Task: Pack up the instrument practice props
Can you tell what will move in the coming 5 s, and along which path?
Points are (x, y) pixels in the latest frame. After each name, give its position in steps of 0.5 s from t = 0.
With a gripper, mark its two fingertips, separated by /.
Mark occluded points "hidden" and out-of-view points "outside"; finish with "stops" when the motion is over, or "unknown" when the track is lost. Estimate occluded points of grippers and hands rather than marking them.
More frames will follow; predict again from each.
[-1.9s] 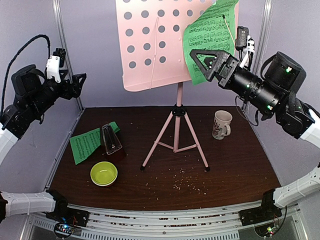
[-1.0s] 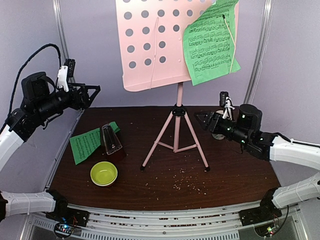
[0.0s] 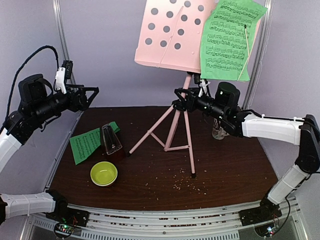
pink music stand: (193, 75) (186, 79) (184, 80) stops
green sheet music page: (230, 39) (216, 42) (207, 42) stops
robot's left gripper: (84, 87)/(98, 90) (84, 88)/(98, 91) (83, 89)/(98, 92) (84, 89)/(99, 91) (83, 72)/(95, 71) (126, 59)/(136, 59) (153, 47)/(162, 47) (159, 51)/(168, 50) (165, 53)/(172, 52) (167, 60)/(175, 60) (173, 67)/(178, 66)
robot's right gripper: (176, 91)/(178, 90) (172, 95)/(176, 94) (176, 91)/(180, 91) (171, 98)/(190, 97) (207, 110)/(226, 113) (251, 91)/(264, 103) (267, 50)/(266, 63) (254, 43)/(251, 53) (241, 47)/(239, 55) (223, 45)/(225, 52) (218, 39)/(221, 46)

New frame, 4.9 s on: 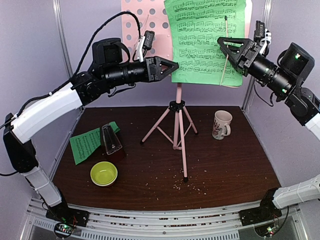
green sheet music page: (207, 42) (208, 41) (209, 42) (209, 46) (209, 45) (202, 45) (177, 46) (139, 69) (102, 91) (81, 93) (61, 94)
robot's left gripper: (173, 67)/(178, 66) (178, 62)/(180, 61) (178, 67)/(182, 66) (179, 65)/(181, 64) (181, 67)/(181, 67) (167, 63)/(167, 63) (135, 53)/(135, 53) (110, 45)/(110, 45) (91, 54)/(91, 54) (67, 56)/(67, 56) (42, 59)/(42, 59)
robot's right gripper: (219, 39)/(221, 46) (215, 35)/(217, 42) (218, 30)/(220, 36) (219, 28)/(220, 33) (221, 31)/(221, 31) (224, 32)/(224, 32) (226, 33)/(226, 33) (226, 32)/(228, 36) (245, 26)/(246, 37) (258, 38)/(264, 50) (259, 62)/(276, 74)

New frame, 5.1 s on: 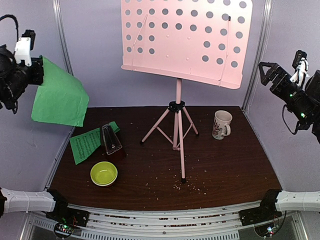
green sheet music page: (59, 94) (73, 107) (71, 114) (82, 128) (94, 133) (97, 132) (100, 131) stops
robot's left gripper: (43, 60)/(43, 60) (51, 84)/(51, 84) (52, 93)/(52, 93) (78, 107)/(78, 107) (87, 119)/(87, 119) (90, 118)/(92, 121) (83, 106)/(94, 117) (70, 89)/(88, 96) (100, 79)/(117, 83) (130, 107)/(143, 110) (124, 104)/(137, 107)
robot's right gripper: (258, 64)/(275, 76) (258, 80)/(278, 90) (251, 91)/(273, 98) (248, 101)/(270, 107) (257, 100)/(278, 108) (250, 99)/(272, 106) (251, 93)/(272, 103) (259, 94)/(276, 108) (237, 104)/(251, 117) (193, 126)/(207, 129) (178, 123)/(187, 123)

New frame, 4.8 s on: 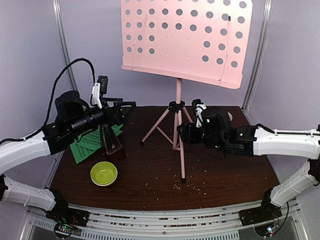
pink music stand: (183, 81) (183, 82) (190, 83) (194, 84) (194, 84) (189, 83) (189, 85) (184, 88) stops
robot's left gripper: (122, 101)/(135, 104) (130, 110)/(143, 115) (146, 120)/(155, 127) (161, 128)/(168, 135) (171, 126)/(176, 132) (177, 129)/(178, 130) (175, 133)/(176, 135) (174, 137)/(176, 138) (170, 139)/(176, 141) (169, 146)/(179, 151) (170, 144)/(175, 147)
robot's right gripper: (178, 127)/(191, 127) (176, 122)/(180, 121) (188, 126)/(190, 125) (191, 127)/(192, 126) (191, 127)/(192, 126) (190, 130)/(196, 126) (200, 124)/(214, 123) (208, 124)/(221, 130) (203, 123)/(212, 133) (187, 117)/(192, 125) (186, 118)/(190, 124)

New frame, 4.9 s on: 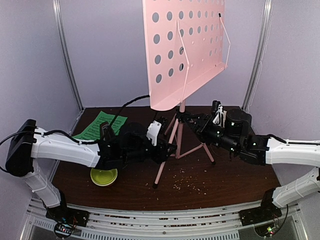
robot's left gripper: (170, 144)/(177, 148) (171, 144)/(173, 145) (171, 144)/(173, 145) (171, 145)/(173, 146) (172, 146)/(174, 147) (165, 140)/(174, 145) (161, 137)/(173, 143) (161, 137)/(173, 144) (161, 139)/(173, 145) stops
robot's right gripper: (185, 118)/(189, 124) (187, 117)/(189, 120) (187, 118)/(189, 119) (188, 120)/(190, 119) (188, 124)/(194, 120) (198, 128)/(220, 124) (197, 117)/(205, 131) (193, 116)/(194, 128) (190, 120)/(191, 128) (187, 119)/(187, 128) (186, 118)/(185, 127)

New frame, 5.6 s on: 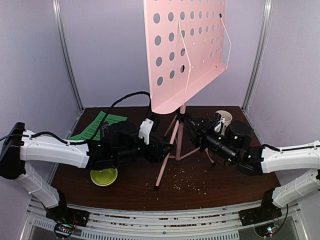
robot's left gripper: (161, 140)/(173, 146) (162, 144)/(173, 151) (164, 146)/(171, 150) (165, 146)/(171, 150) (165, 146)/(171, 150) (165, 146)/(171, 150) (165, 147)/(171, 150) (166, 147)/(170, 150) (168, 149)/(171, 151) (164, 147)/(171, 151) (159, 139)/(171, 147)
robot's right gripper: (187, 119)/(186, 126) (190, 117)/(189, 127) (190, 117)/(189, 127) (187, 119)/(186, 126) (188, 119)/(186, 125) (187, 119)/(185, 126) (187, 120)/(186, 124) (186, 120)/(186, 122) (187, 122)/(189, 122) (183, 130)/(199, 122) (221, 111)/(240, 113)

